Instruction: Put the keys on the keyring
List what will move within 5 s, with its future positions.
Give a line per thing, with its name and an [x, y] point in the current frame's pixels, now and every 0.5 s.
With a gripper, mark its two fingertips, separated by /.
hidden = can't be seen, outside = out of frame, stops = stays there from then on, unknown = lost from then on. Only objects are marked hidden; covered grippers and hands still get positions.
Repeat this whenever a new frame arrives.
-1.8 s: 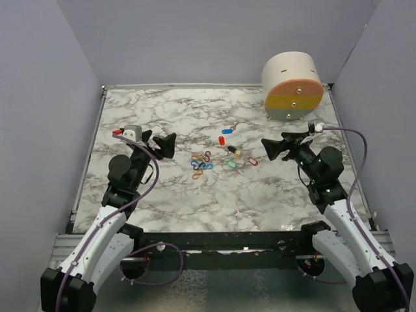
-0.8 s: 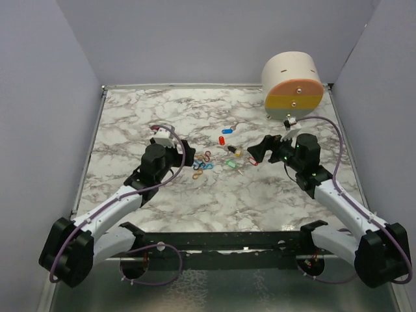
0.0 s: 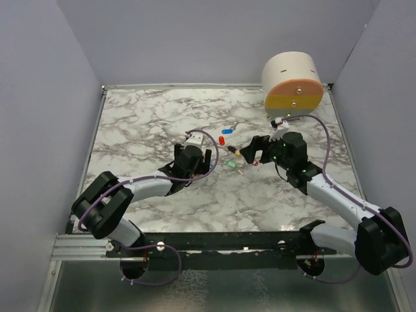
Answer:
orange S-shaped clip: hidden hidden hidden [198, 174] [198, 174] [198, 174] [198, 174] hidden hidden [200, 185] [200, 185]
robot's left gripper: [187, 158]/[207, 162] [190, 161]/[209, 166] [188, 163]/[208, 169] [182, 154]/[202, 158] [172, 152]/[192, 153] [182, 155]/[202, 157] [191, 158]/[211, 161] [203, 162]/[223, 166] [198, 167]/[218, 171] [187, 169]/[208, 172] [181, 170]/[201, 169]

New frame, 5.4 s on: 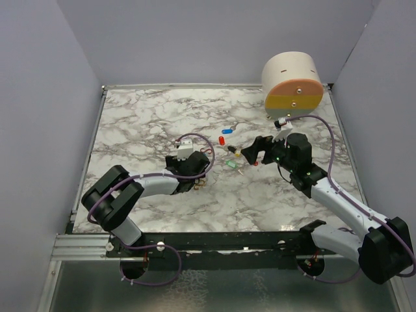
robot's left gripper: [176, 170]/[197, 168] [167, 167]/[188, 164] [165, 164]/[187, 162] [181, 178]/[203, 181] [183, 185]/[204, 189] [182, 180]/[204, 183] [179, 173]/[201, 174] [183, 162]/[204, 163] [184, 153]/[205, 152] [178, 151]/[198, 149] [179, 156]/[200, 155]

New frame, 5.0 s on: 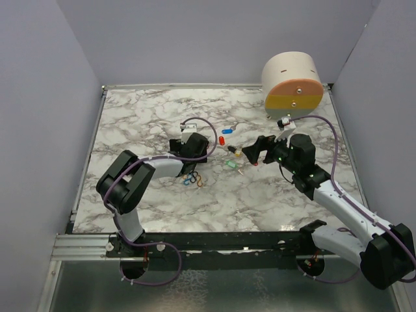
robot's left gripper: [179, 156]/[200, 155] [181, 160]/[202, 161] [176, 163]/[197, 165] [180, 148]/[202, 151] [183, 159]/[200, 162] [191, 161]/[202, 164] [192, 161]/[203, 163] [193, 159]/[202, 161] [194, 160]/[200, 161] stops

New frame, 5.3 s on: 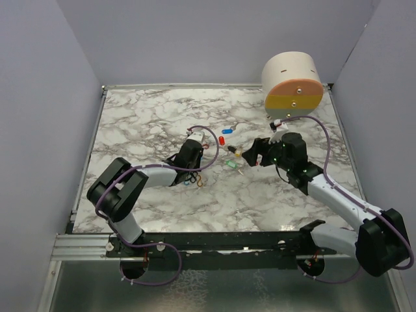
robot's left gripper: [197, 161]/[197, 161] [199, 162]/[200, 162] [201, 164]/[201, 164] [200, 166]/[200, 166] [199, 166]/[200, 166] [199, 166]/[200, 166] [199, 166]/[200, 166] [197, 166]/[203, 167] [196, 163]/[203, 165] [206, 161]/[218, 166] [212, 162]/[224, 168]
robot's right gripper: [243, 154]/[257, 151] [236, 163]/[243, 161] [243, 162]/[250, 161] [244, 159]/[250, 158] [246, 158]/[252, 158] [248, 157]/[251, 157] [249, 156]/[252, 156] [249, 154]/[252, 155] [249, 153]/[251, 153] [228, 155]/[231, 153] [220, 161]/[224, 159]

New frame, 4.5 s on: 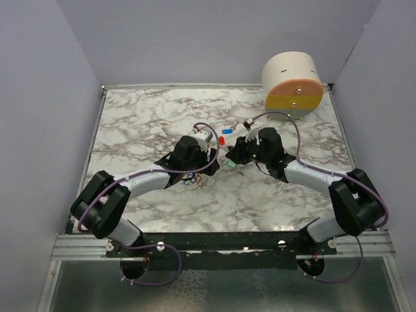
robot's left gripper: [206, 161]/[219, 166] [213, 162]/[224, 168] [214, 162]/[225, 168] [214, 162]/[225, 169] [209, 160]/[221, 166] [200, 156]/[212, 161] [207, 156]/[219, 162] [209, 154]/[218, 159] [212, 155]/[218, 158] [215, 156]/[217, 158] [214, 159]/[216, 160]
robot's right gripper: [227, 155]/[230, 153] [220, 161]/[224, 159] [215, 160]/[219, 157] [215, 159]/[217, 158] [216, 158]/[216, 157] [218, 157]/[219, 157] [217, 154]/[217, 154] stops

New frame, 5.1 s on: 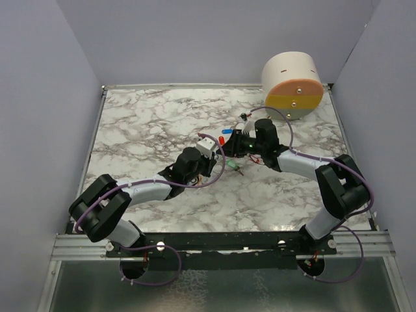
key with red tag: [254, 159] [254, 159] [254, 159] hidden hidden hidden hidden [249, 148] [233, 158] [221, 166] [222, 162]
robot's left gripper: [213, 159]/[216, 160] [208, 159]/[210, 160] [206, 159]/[208, 160] [206, 159]/[208, 161] [205, 161]/[207, 162] [205, 161]/[207, 162] [205, 161]/[207, 162] [207, 162]/[209, 163] [211, 162]/[213, 163] stops
robot's right gripper: [217, 152]/[220, 152] [227, 146]/[233, 146] [245, 151]/[252, 151] [247, 156]/[252, 156] [248, 156]/[252, 156] [250, 155]/[251, 155] [251, 154]/[252, 154] [251, 148]/[252, 148] [234, 155]/[234, 155] [221, 163]/[221, 162] [218, 166]/[218, 165]

